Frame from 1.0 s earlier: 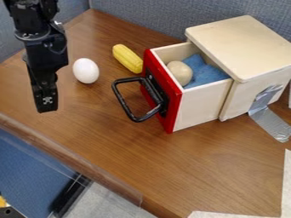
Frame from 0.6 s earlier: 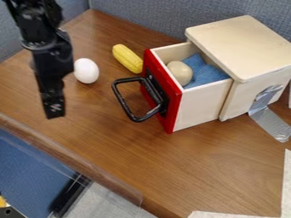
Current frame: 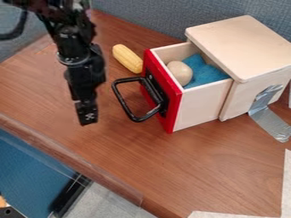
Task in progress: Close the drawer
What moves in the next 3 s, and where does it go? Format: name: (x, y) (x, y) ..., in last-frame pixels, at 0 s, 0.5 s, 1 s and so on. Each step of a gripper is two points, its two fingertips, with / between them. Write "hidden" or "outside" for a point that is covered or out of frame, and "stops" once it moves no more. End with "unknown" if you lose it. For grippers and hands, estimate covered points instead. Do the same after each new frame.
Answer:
red-fronted wooden drawer: (186, 86) (187, 86) (189, 86) (207, 81) (219, 78) (229, 76) (236, 74)
beige egg-shaped toy: (179, 74) (181, 73) (183, 73) (198, 69) (208, 66) hidden hidden
blue cloth: (202, 74) (204, 74) (205, 73) (221, 70) hidden hidden hidden
black robot gripper: (89, 124)/(86, 120) (101, 122)/(98, 119) (113, 121)/(109, 117) (134, 113)/(130, 109) (147, 114)/(144, 110) (159, 113)/(155, 110) (167, 110)/(163, 106)

